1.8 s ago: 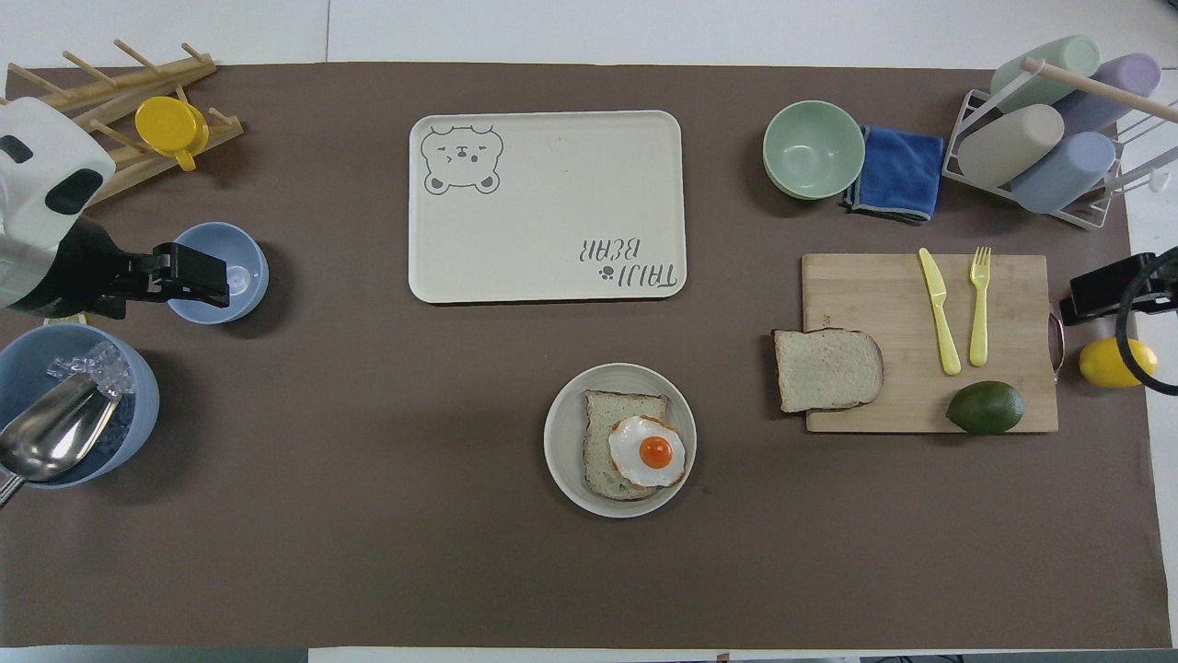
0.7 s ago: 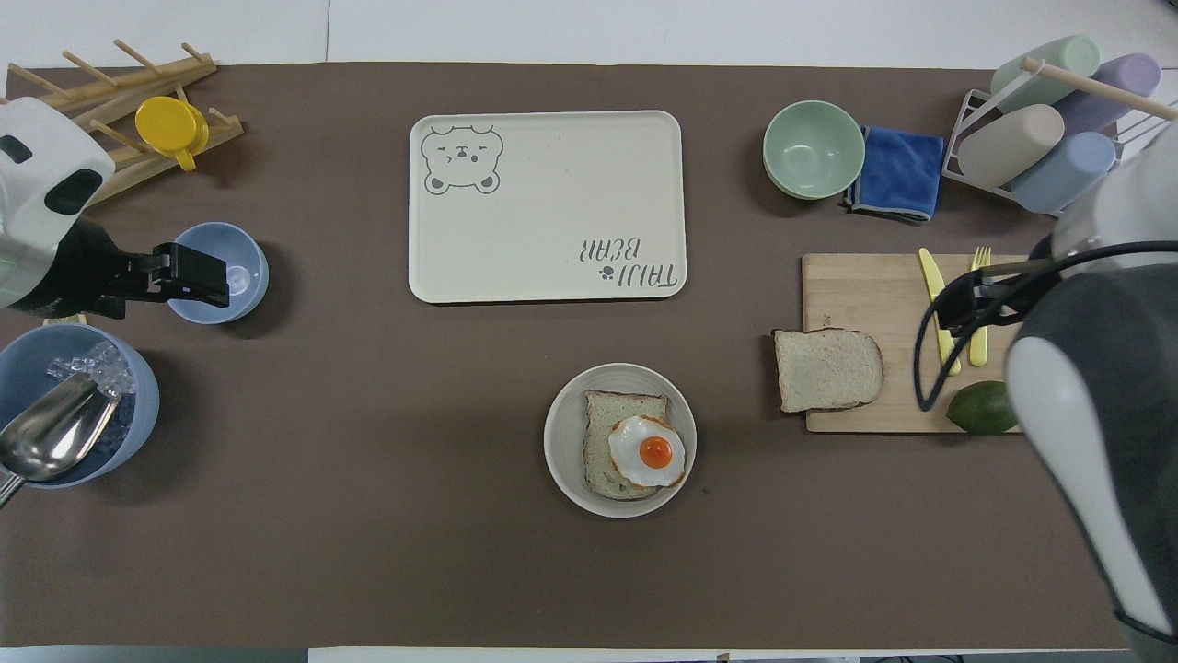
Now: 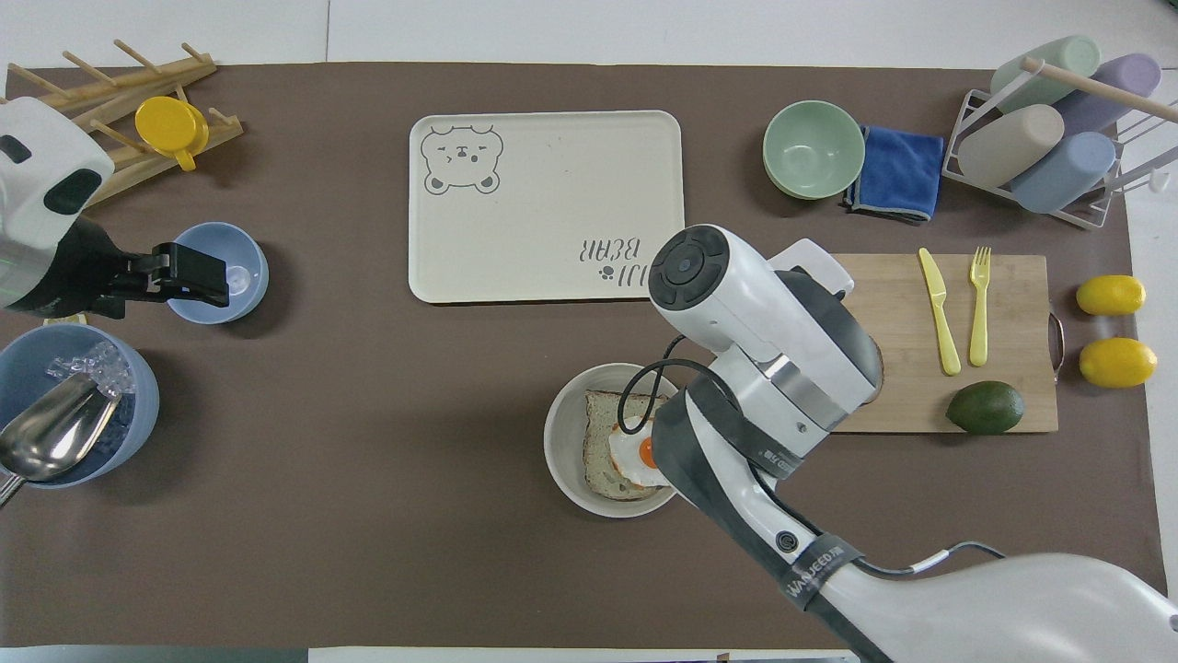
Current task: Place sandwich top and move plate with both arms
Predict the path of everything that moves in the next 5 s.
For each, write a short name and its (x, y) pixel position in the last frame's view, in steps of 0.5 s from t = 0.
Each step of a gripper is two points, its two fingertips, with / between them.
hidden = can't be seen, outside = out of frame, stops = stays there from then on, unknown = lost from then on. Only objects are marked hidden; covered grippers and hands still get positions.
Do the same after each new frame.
plain bread slice: (826, 368) (826, 368) (826, 368) (805, 359) (732, 385) (652, 421) (632, 424) stops
robot's left gripper: (216, 292)/(116, 304) (215, 292)/(115, 304) (214, 292)/(115, 304) (214, 292)/(115, 304) (214, 292)/(115, 304) (201, 290)/(102, 304) (195, 289)/(96, 304) (198, 290)/(100, 305) (205, 280)/(108, 297) (271, 293)/(179, 309) (399, 316)/(319, 328)
robot's right gripper: (849, 365)/(774, 363) (812, 386)/(749, 377) (836, 393)/(775, 388) (820, 387)/(802, 387) (717, 405)/(709, 405) (647, 448)/(639, 449) (623, 449)/(614, 450) (622, 445)/(575, 446) (761, 357)/(677, 346) (1021, 297)/(924, 280) (1134, 299)/(1030, 297)

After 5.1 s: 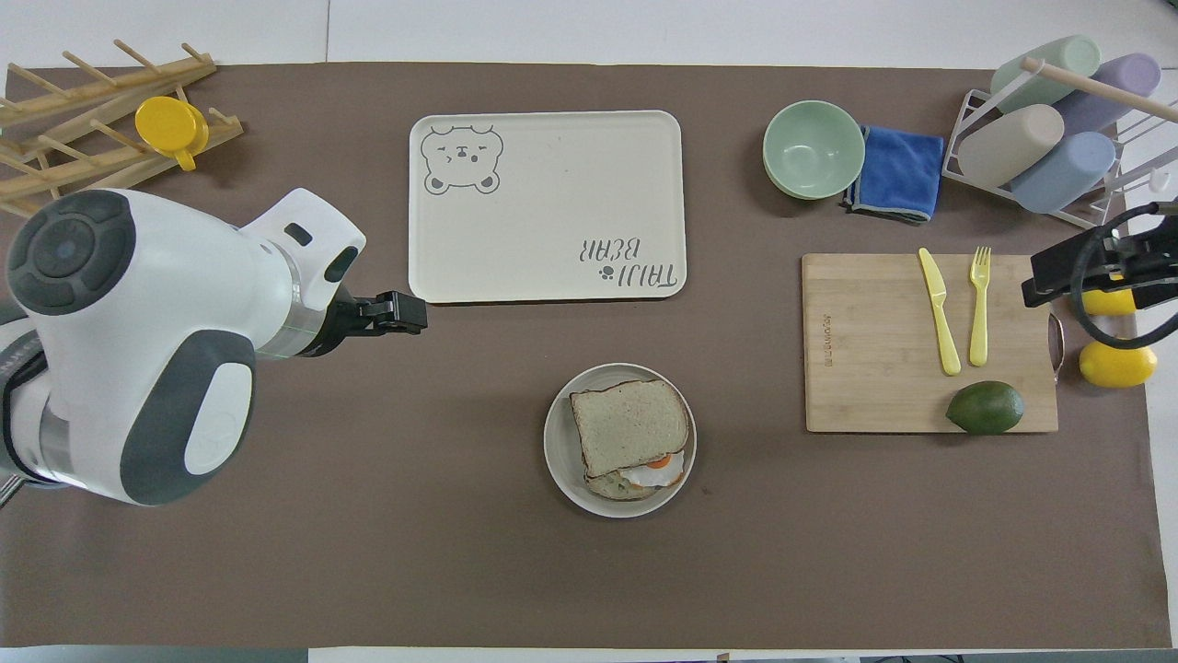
plain bread slice: (630, 425) (630, 425) (630, 425) (630, 425) (630, 425) (630, 425) (627, 415) (626, 405) (609, 362) (572, 278) (563, 212)
round white plate: (620, 440) (620, 440) (620, 440) (620, 440) (620, 440) (620, 440) (618, 431) (617, 421) (600, 381) (567, 300) (561, 234)
bread slice with fried egg: (628, 444) (628, 444) (628, 444) (628, 444) (628, 444) (628, 444) (625, 436) (624, 427) (608, 387) (576, 307) (570, 241)
robot's left gripper: (410, 319)/(331, 331) (486, 349)/(414, 356) (538, 394)/(472, 404) (560, 419)/(501, 428) (568, 423)/(517, 430) (562, 424)/(525, 429) (548, 426)/(544, 426) (548, 424)/(545, 424) (538, 397)/(535, 397) (484, 304)/(481, 305) (487, 242)/(484, 243)
robot's right gripper: (1136, 296)/(1031, 294) (1153, 303)/(1051, 305) (1145, 302)/(1044, 305) (1165, 298)/(1064, 297) (1159, 291)/(1057, 287) (1148, 287)/(1045, 286) stops

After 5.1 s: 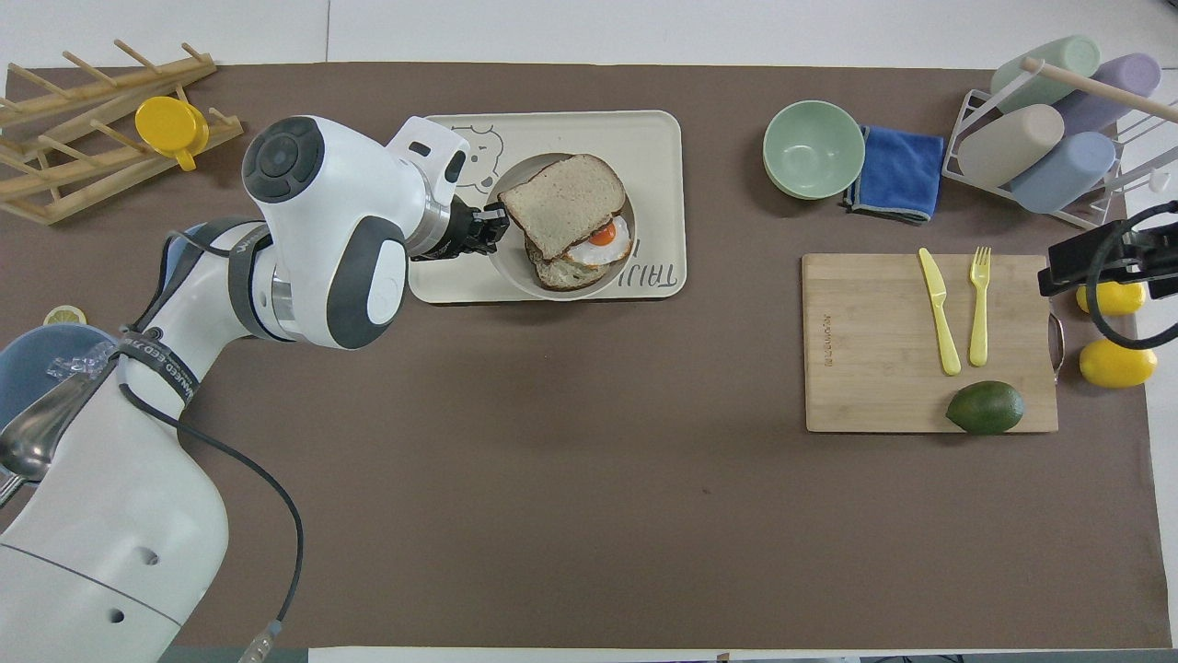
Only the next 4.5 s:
robot's left gripper: (488, 239)/(485, 240) (492, 225)/(490, 227) (493, 221)/(490, 222) (505, 212)/(467, 224) (445, 193)/(381, 211) (308, 218)/(228, 230) (244, 302)/(152, 316) (225, 324)/(126, 335) (199, 329)/(93, 339) (210, 331)/(107, 342)

